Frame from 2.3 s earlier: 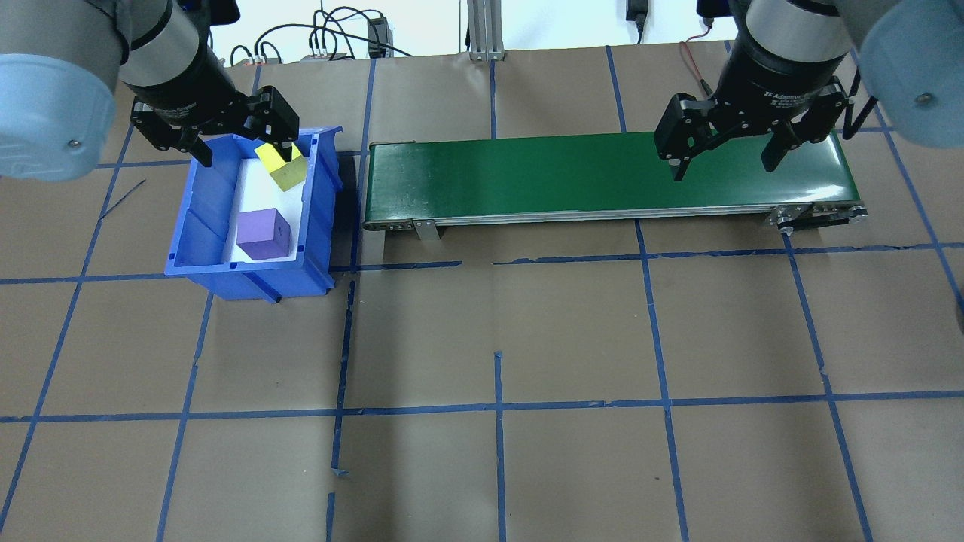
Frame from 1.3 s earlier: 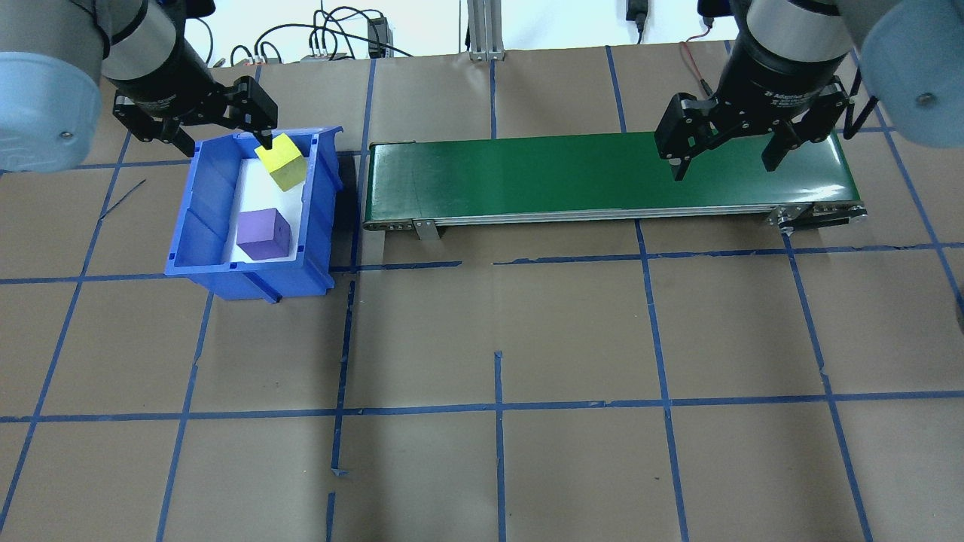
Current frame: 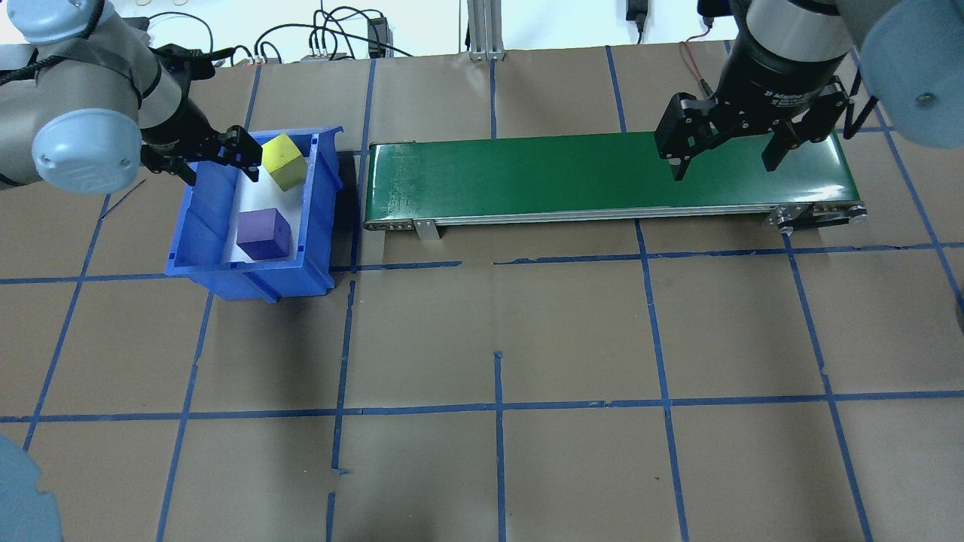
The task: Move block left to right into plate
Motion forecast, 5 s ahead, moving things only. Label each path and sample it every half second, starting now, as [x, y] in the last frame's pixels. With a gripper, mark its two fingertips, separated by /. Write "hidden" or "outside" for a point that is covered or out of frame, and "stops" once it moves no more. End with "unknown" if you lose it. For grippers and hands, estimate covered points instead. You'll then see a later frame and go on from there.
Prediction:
purple block: [264, 233] [264, 233] [264, 230] [261, 217] [272, 162] [300, 121] [358, 139] [380, 155] [399, 161] [417, 159] [438, 158]
robot's left gripper: [205, 185]/[261, 181] [225, 219]/[278, 215] [251, 243]/[286, 240] [248, 223]/[274, 222] [226, 155]/[255, 154] [292, 124]/[322, 123] [351, 144]/[383, 143] [355, 158]/[409, 154] [348, 154]/[404, 152] [279, 126]/[338, 131] [236, 127]/[295, 131]
robot's right gripper: [678, 173]/[763, 165] [678, 173]/[763, 165] [678, 172]/[763, 164] [678, 173]/[763, 164] [678, 173]/[763, 165] [680, 172]/[765, 164] [682, 172]/[767, 164] [720, 160]/[805, 155] [730, 157]/[815, 153] stops

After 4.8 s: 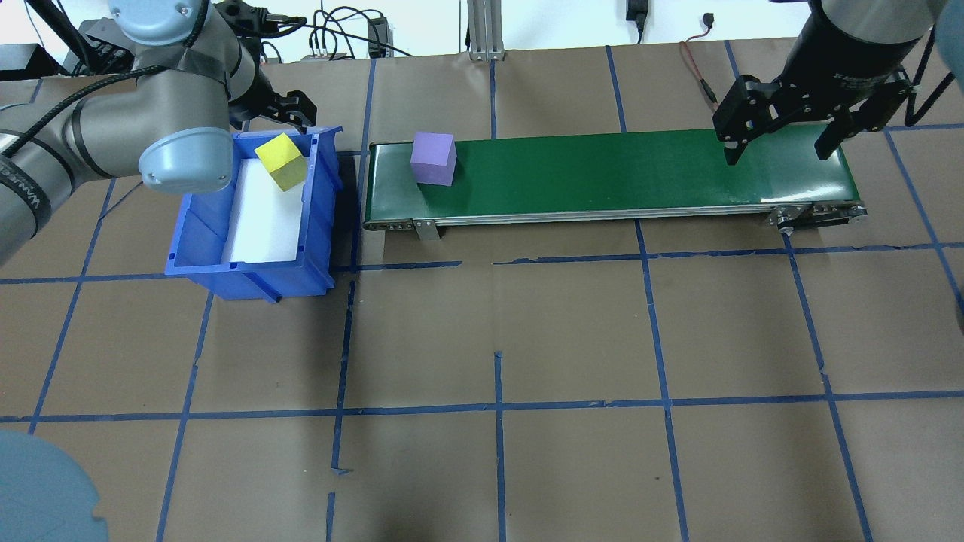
purple block: [432, 158] [450, 158] [475, 157] [493, 156] [516, 155] [536, 155] [559, 154] [580, 153] [599, 152] [617, 152] [642, 150]
robot's left gripper: [243, 123]/[303, 128] [238, 133]/[295, 138] [234, 136]/[288, 142] [233, 134]/[282, 155] [244, 140]/[286, 166] [235, 140]/[274, 167] [239, 133]/[277, 157] [247, 138]/[283, 162] [252, 153]/[287, 176] [259, 160]/[289, 180] [267, 164]/[287, 177]
robot's right gripper: [731, 157]/[816, 153] [732, 141]/[807, 138] [747, 116]/[808, 124] [733, 119]/[785, 130] [724, 118]/[772, 128] [716, 115]/[763, 126] [702, 112]/[746, 124] [700, 117]/[742, 128] [698, 119]/[740, 130] [698, 119]/[740, 131] [691, 120]/[731, 133]

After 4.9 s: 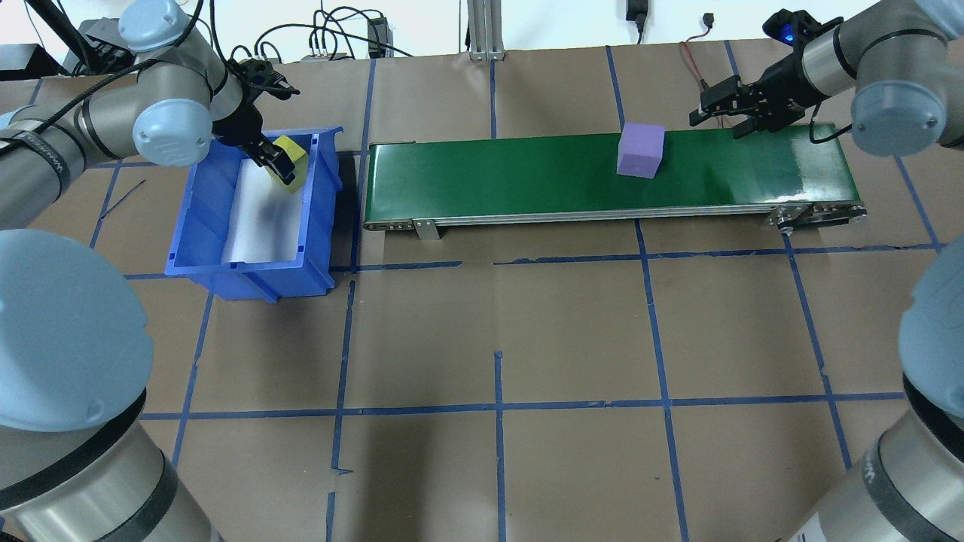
purple block: [640, 151] [661, 149] [684, 149] [706, 148] [714, 149] [771, 155] [865, 164] hidden hidden hidden hidden
yellow block: [285, 163] [274, 135] [273, 110] [304, 109] [335, 116] [384, 136] [402, 158] [421, 169] [438, 168] [457, 167] [479, 166]
robot's left gripper: [267, 165]/[287, 178] [249, 138]/[271, 153] [231, 105]/[256, 122] [273, 113]/[298, 129] [329, 126]/[355, 141] [357, 143]/[391, 162] [352, 139]/[396, 163] [306, 123]/[355, 150] [199, 145]/[259, 171] [168, 153]/[232, 179] [170, 155]/[236, 179]
robot's right gripper: [692, 120]/[732, 133] [691, 116]/[730, 135] [690, 116]/[730, 138] [689, 122]/[728, 143] [704, 142]/[724, 150] [757, 139]/[779, 144] [896, 186]/[922, 189] outside outside outside outside

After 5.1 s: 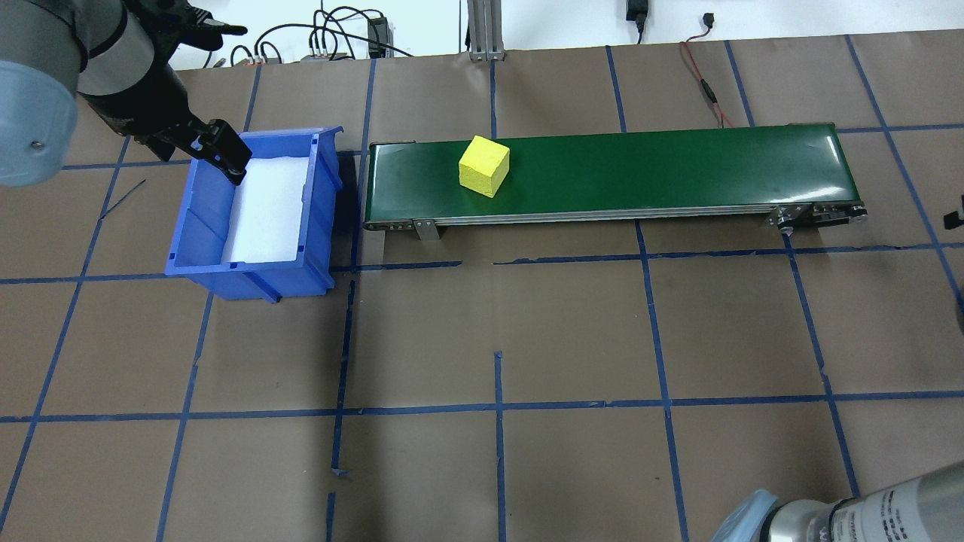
yellow block: [484, 166] [504, 166] [523, 165] [540, 163] [563, 163] [583, 162] [599, 161] [618, 160] [644, 159] [665, 158] [685, 157]
robot's left gripper: [172, 156]/[239, 177] [169, 160]/[243, 169] [166, 167]/[243, 166] [164, 167]/[241, 166] [163, 169]/[241, 168] [161, 167]/[239, 166] [160, 170]/[238, 169] stops
robot's right gripper: [946, 223]/outside [823, 165]/[871, 188] [754, 133]/[799, 156] [722, 132]/[766, 155] [715, 131]/[757, 156] [712, 131]/[753, 155] [711, 131]/[752, 155] [711, 130]/[752, 154] stops

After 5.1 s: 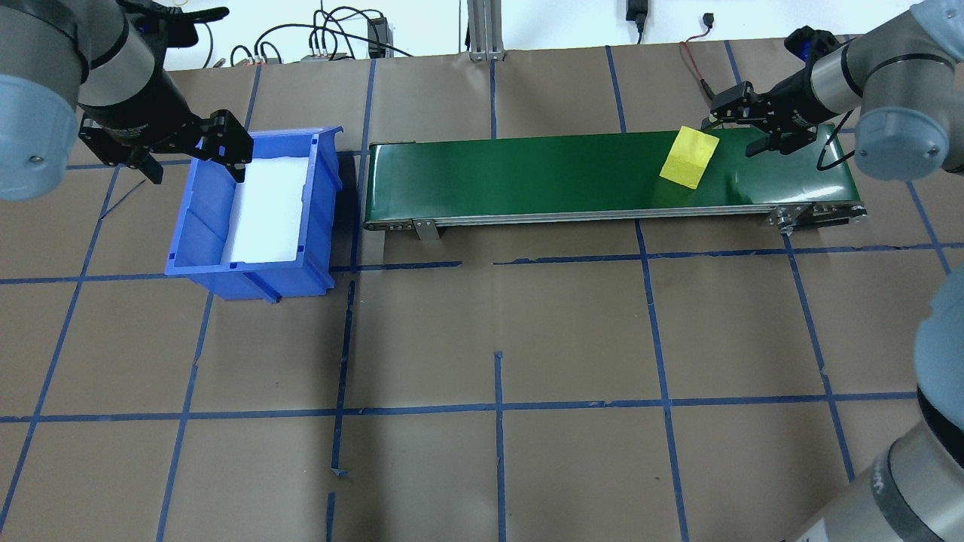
yellow block: [688, 157] [709, 157] [728, 157] [762, 163] [846, 182] [954, 261] hidden hidden hidden hidden hidden
robot's left gripper: [162, 176]/[239, 175] [162, 176]/[239, 175] [162, 176]/[239, 175] [162, 177]/[239, 176] [163, 177]/[239, 176] [163, 177]/[240, 176] [163, 177]/[240, 176] [185, 181]/[260, 181] [205, 189]/[280, 192] [202, 195]/[279, 197] [214, 196]/[289, 195]
robot's right gripper: [704, 127]/[745, 151] [704, 127]/[745, 151] [711, 141]/[736, 154] [739, 148]/[756, 153] [834, 174]/[854, 175] outside outside outside outside outside [827, 190]/[911, 193]

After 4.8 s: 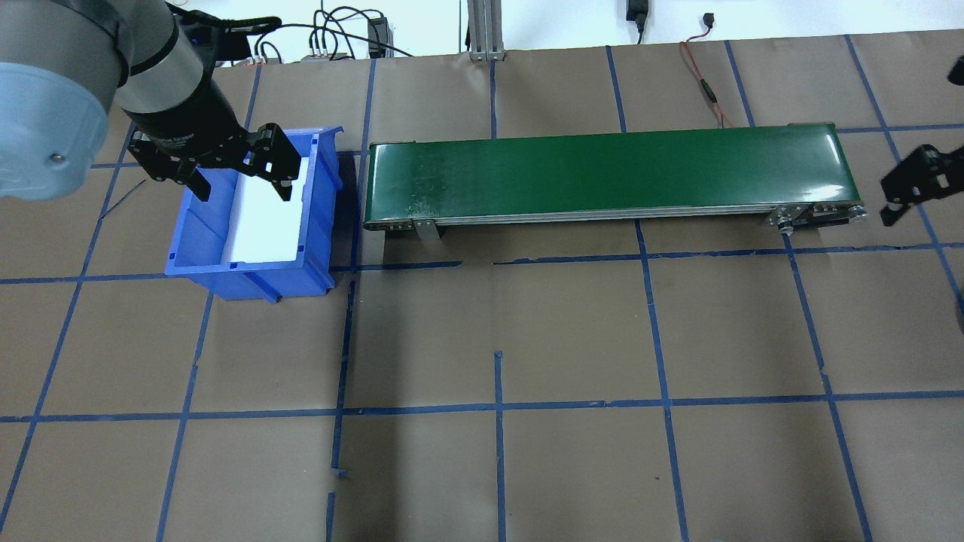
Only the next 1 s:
robot's right gripper: [887, 221]/outside [745, 162]/[829, 167] [675, 170]/[755, 171]

